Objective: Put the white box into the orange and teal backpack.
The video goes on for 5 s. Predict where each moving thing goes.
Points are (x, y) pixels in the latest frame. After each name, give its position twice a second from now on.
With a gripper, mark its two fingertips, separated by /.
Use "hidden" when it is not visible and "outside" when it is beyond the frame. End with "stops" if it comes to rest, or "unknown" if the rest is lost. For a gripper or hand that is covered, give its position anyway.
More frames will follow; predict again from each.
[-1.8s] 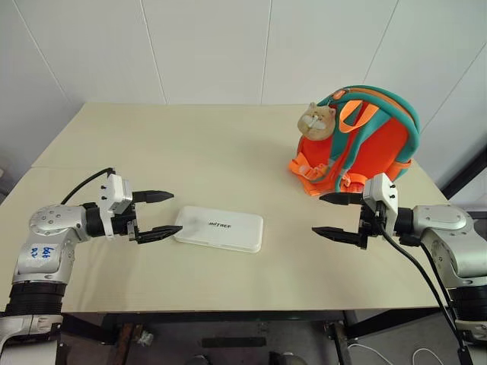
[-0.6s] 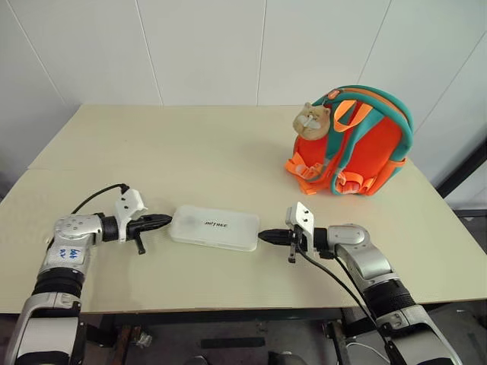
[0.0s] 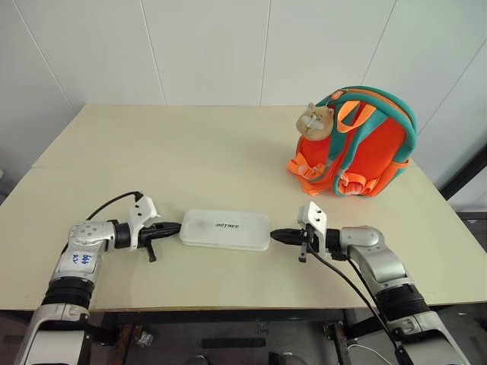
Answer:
white plastic box: (225, 230) (244, 237) (246, 237) (245, 238) (248, 239) (247, 238) (240, 234) (246, 235) (255, 236) (240, 223) (223, 213)
orange and teal backpack: (356, 141) (356, 141) (356, 141) (356, 141) (356, 141) (356, 141) (356, 141) (356, 141) (356, 141) (349, 140) (343, 138)
tan plush keychain: (315, 122) (315, 122) (315, 122) (315, 122) (315, 122) (315, 122) (315, 122) (315, 122) (315, 122) (308, 121) (303, 120)
left gripper: (182, 226)/(181, 229) (199, 240)/(199, 243) (200, 237)/(200, 240) (181, 232)/(192, 247) (204, 236)/(204, 243) (219, 229)/(214, 236) (226, 225)/(222, 235) (234, 228)/(230, 236) (238, 233)/(235, 238) (224, 222)/(221, 228) (208, 214)/(206, 220)
right gripper: (270, 233)/(270, 236) (289, 234)/(289, 236) (291, 238)/(291, 240) (301, 227)/(294, 247) (297, 231)/(292, 255) (292, 237)/(287, 263) (286, 236)/(280, 263) (292, 241)/(287, 269) (301, 243)/(291, 271) (335, 187)/(316, 206) (339, 150)/(316, 161)

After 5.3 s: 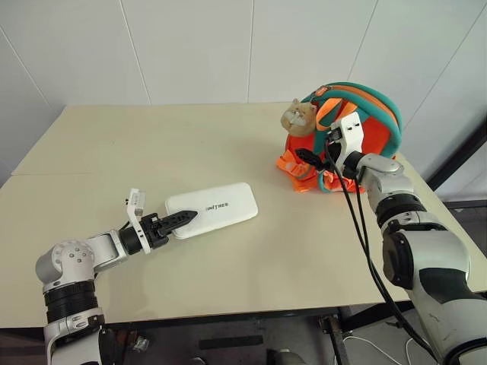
white plastic box: (212, 210) (190, 204) (178, 194) (169, 183) (184, 176) (214, 169) (244, 162) hidden hidden hidden hidden
orange and teal backpack: (342, 138) (330, 139) (310, 162) (291, 187) (288, 191) stops
tan plush keychain: (300, 119) (283, 120) (272, 151) (263, 189) (257, 195) (254, 194) (250, 193) (242, 189) (231, 185) (233, 185) (241, 189)
left gripper: (198, 213)/(196, 219) (177, 208)/(176, 214) (162, 200)/(161, 208) (151, 193)/(150, 203) (166, 185)/(166, 197) (196, 174)/(197, 190) (226, 164)/(228, 182) (244, 164)/(245, 187) (247, 158)/(247, 188) (234, 159)/(236, 197) (239, 166)/(241, 208)
right gripper: (314, 144)/(295, 151) (282, 141)/(277, 140) (281, 168)/(277, 166) (288, 207)/(284, 208) (287, 216)/(283, 217) (284, 217)/(280, 219) (281, 219)/(277, 221) (276, 219)/(272, 221) stops

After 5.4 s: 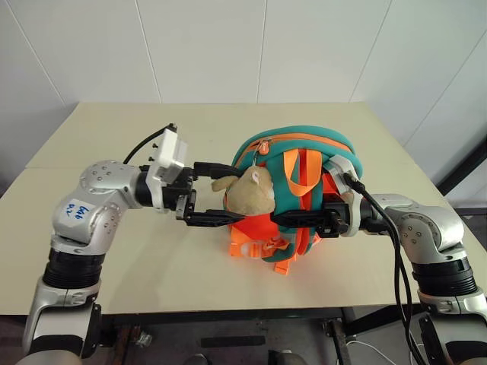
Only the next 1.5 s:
tan plush keychain: (248, 192) (234, 190) (216, 190) (199, 189)
left gripper: (243, 172)/(246, 217) (232, 175)/(236, 210) (212, 179)/(216, 204) (193, 183)/(197, 198)

